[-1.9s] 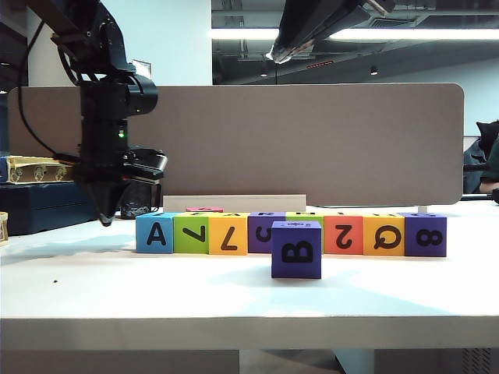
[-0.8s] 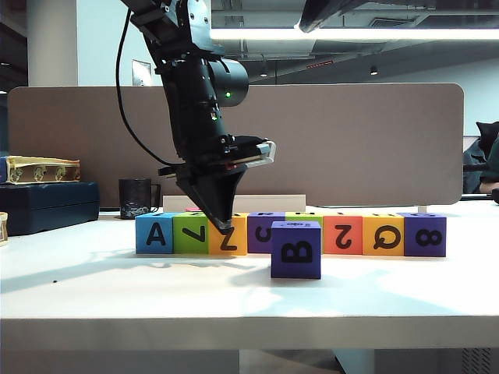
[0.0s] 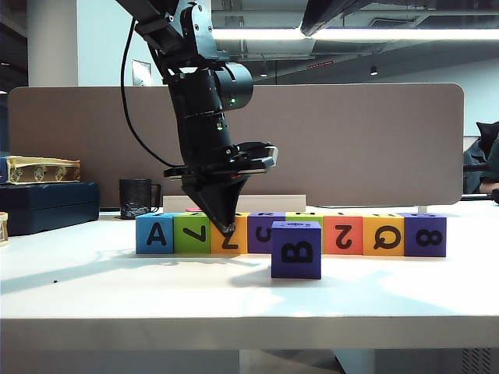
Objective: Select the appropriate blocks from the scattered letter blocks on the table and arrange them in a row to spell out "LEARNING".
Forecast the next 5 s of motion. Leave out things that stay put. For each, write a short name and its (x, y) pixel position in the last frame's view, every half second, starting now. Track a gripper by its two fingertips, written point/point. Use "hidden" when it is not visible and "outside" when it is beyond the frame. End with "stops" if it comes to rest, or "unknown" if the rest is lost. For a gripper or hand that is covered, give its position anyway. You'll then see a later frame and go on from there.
robot's left gripper: (230, 235)/(230, 235) (209, 176)/(209, 176) (179, 82)/(180, 82) (154, 74)/(155, 74) (160, 71)/(160, 71) (165, 68)/(166, 68) (165, 68)/(166, 68) (166, 68)/(167, 68) (166, 68)/(167, 68) (166, 68)/(167, 68) (170, 65)/(171, 65)
robot's right gripper: (303, 38)/(303, 38) (358, 45)/(358, 45) (441, 18)/(441, 18) outside outside outside outside outside stops

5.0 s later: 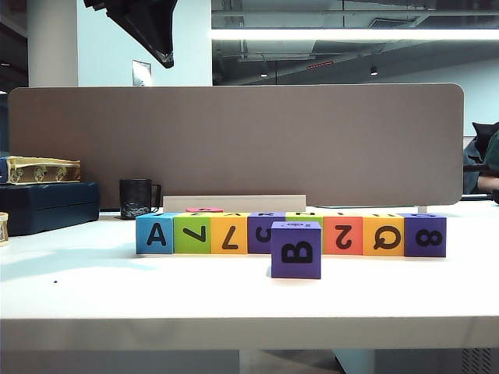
robot's left gripper: (170, 65)/(171, 65) (170, 65)/(171, 65) (170, 65)/(170, 65) (170, 65)/(171, 65) (170, 65)/(171, 65) (170, 65)/(171, 65) (138, 35)/(139, 35) (21, 89)/(22, 89) outside outside outside
robot's right gripper: outside (435, 80)/(435, 80) outside outside stops

